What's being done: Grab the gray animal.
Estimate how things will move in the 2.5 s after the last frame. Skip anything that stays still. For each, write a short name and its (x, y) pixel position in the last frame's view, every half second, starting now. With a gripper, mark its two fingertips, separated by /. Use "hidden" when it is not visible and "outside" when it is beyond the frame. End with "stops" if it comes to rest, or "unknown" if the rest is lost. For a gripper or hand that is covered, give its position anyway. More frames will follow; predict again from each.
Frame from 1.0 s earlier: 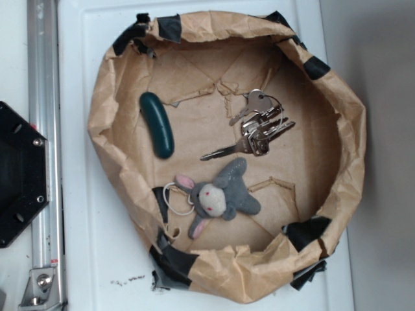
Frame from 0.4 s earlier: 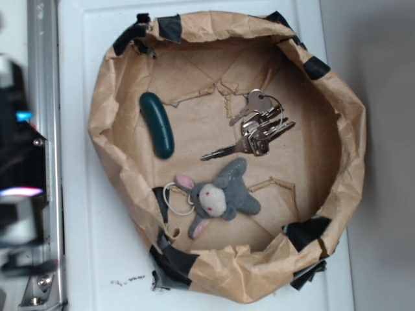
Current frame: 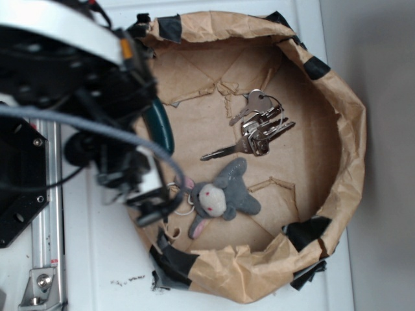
gray plush animal: (219, 196) (219, 196) (219, 196) hidden hidden (258, 119)
black robot gripper: (112, 91)/(97, 159) (175, 115)/(161, 178) (215, 142)/(204, 195) (219, 174)/(214, 208) (237, 141)/(233, 174) (254, 102)/(249, 136)

